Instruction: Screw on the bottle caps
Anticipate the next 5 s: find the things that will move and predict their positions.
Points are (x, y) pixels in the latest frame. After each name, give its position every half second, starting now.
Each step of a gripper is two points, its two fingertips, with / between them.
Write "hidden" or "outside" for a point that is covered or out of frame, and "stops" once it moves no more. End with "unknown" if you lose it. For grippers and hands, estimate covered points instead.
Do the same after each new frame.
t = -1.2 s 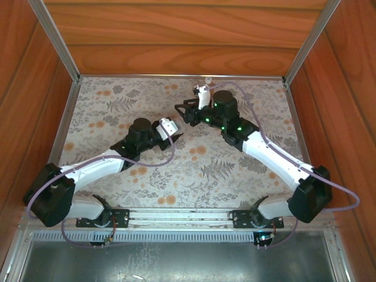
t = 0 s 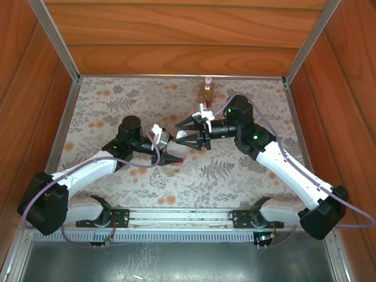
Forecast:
clear bottle with red label: (177, 153) (176, 149) (173, 133) (177, 135) (179, 139) (187, 136) (193, 131) (200, 124) (204, 119) stops
white bottle cap: (182, 135) (182, 130) (187, 116) (190, 119) (192, 125) (196, 120) hidden hidden hidden hidden hidden
robot's left gripper: (185, 148)/(182, 160) (184, 142)/(184, 154) (178, 126)/(185, 136) (183, 128)/(188, 139) (185, 131)/(190, 143) (183, 126)/(191, 148) (172, 132)/(183, 152) (168, 132)/(181, 151) (160, 127)/(175, 144) (112, 121)/(134, 127) (101, 128)/(121, 129)
robot's right gripper: (176, 141)/(176, 128) (176, 132)/(177, 126) (182, 110)/(187, 109) (187, 109)/(200, 105) (183, 121)/(192, 114) (186, 120)/(190, 117) (200, 99)/(206, 97) (197, 100)/(209, 95) (204, 96)/(224, 89) (239, 123)/(261, 123) (243, 127)/(263, 129)

